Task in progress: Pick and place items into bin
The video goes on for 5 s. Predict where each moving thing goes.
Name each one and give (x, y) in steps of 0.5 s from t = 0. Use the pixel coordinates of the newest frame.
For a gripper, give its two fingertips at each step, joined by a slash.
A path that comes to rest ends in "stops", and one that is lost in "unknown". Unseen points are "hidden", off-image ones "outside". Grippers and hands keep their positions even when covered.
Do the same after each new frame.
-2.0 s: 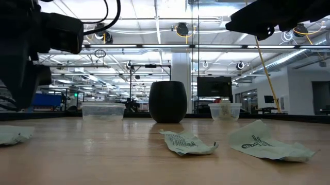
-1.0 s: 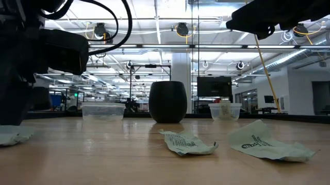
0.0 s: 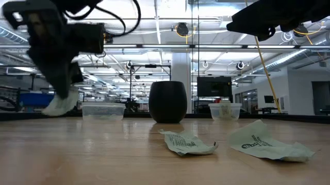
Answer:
pale green paper wrapper: (61, 103) (107, 69) (101, 97) (103, 116) stops
pale green wrapper with logo: (267, 144) (267, 144) (267, 144) (267, 144) (267, 144) (267, 144) (267, 144) (267, 144) (263, 143) (257, 142) (246, 133)
robot's left gripper: (67, 98)/(67, 98) (105, 67)/(105, 67) (100, 93)/(100, 93) (101, 94)/(103, 94) (132, 56)/(135, 50) outside outside outside outside outside outside
robot's right gripper: (233, 20)/(229, 27) (233, 19)/(229, 27) (233, 19)/(229, 27) (236, 21)/(230, 28) (248, 21)/(232, 32) (265, 65)/(243, 76) (267, 107)/(244, 113) (267, 111)/(245, 118) (264, 129)/(245, 132) (256, 130)/(246, 132) (240, 126)/(240, 126)

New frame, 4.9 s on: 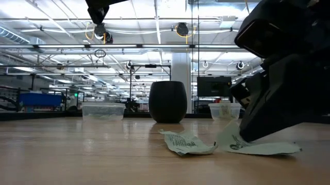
pale green wrapper with logo: (253, 141) (219, 102) (219, 66) (223, 86) (225, 99) (225, 106) (225, 109) stops
pale green wrapper with text: (188, 143) (188, 143) (188, 143) (188, 143) (188, 143) (188, 143) (188, 143) (194, 144) (197, 144) (201, 144) (204, 145)
robot's left gripper: outside outside outside (136, 12)/outside (138, 15)/(137, 2) (140, 31)/(139, 17) (147, 101)/(149, 74) (171, 134)/(181, 96) (172, 139)/(186, 110) (170, 136)/(179, 111) (176, 136)/(185, 121)
robot's right gripper: (245, 129)/(244, 129) (227, 89)/(227, 89) (226, 58)/(226, 58) (229, 78)/(229, 78) (226, 91)/(228, 91) (210, 76)/(215, 76) (217, 28)/(218, 31) (229, 17)/(229, 21) (231, 19)/(231, 22) stops

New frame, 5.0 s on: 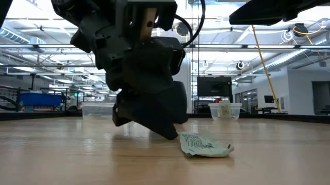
pale green wrapper with text: (204, 145) (210, 149) (217, 152) (223, 156) (223, 156) (223, 156) (224, 155) (227, 148) (211, 129) (168, 121) (124, 114)
robot's left gripper: (176, 136)/(185, 121) (184, 146)/(192, 127) (175, 153)/(182, 133) (195, 127)/(188, 121) (206, 108)/(196, 108) (210, 107)/(191, 105) (203, 121)/(191, 124) (205, 149)/(195, 159) (192, 142)/(192, 142) (135, 92)/(134, 92) (108, 73)/(108, 73)
robot's right gripper: (231, 18)/(231, 22) (231, 18)/(231, 22) (231, 18)/(231, 22) (232, 19)/(231, 23) (232, 20)/(232, 24) (232, 20)/(232, 24) (232, 20)/(232, 24) (232, 21)/(232, 25) (233, 27)/(233, 31) (233, 25)/(233, 28) (233, 23)/(233, 28)

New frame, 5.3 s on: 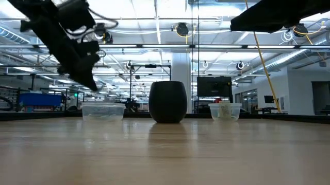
robot's left gripper: (97, 89)/(97, 89) (103, 93)/(108, 91) (111, 43)/(106, 33) (75, 29)/(62, 15) (63, 22)/(47, 9) (63, 35)/(51, 27) (66, 39)/(62, 36) stops
robot's right gripper: (233, 23)/(232, 27) (232, 25)/(231, 29) (256, 26)/(251, 34) (280, 11)/(268, 24) (290, 13)/(277, 24) (303, 25)/(286, 34) (306, 25)/(288, 33) (326, 27)/(300, 36) (294, 21)/(278, 29) (294, 17)/(278, 26) (294, 16)/(278, 25)

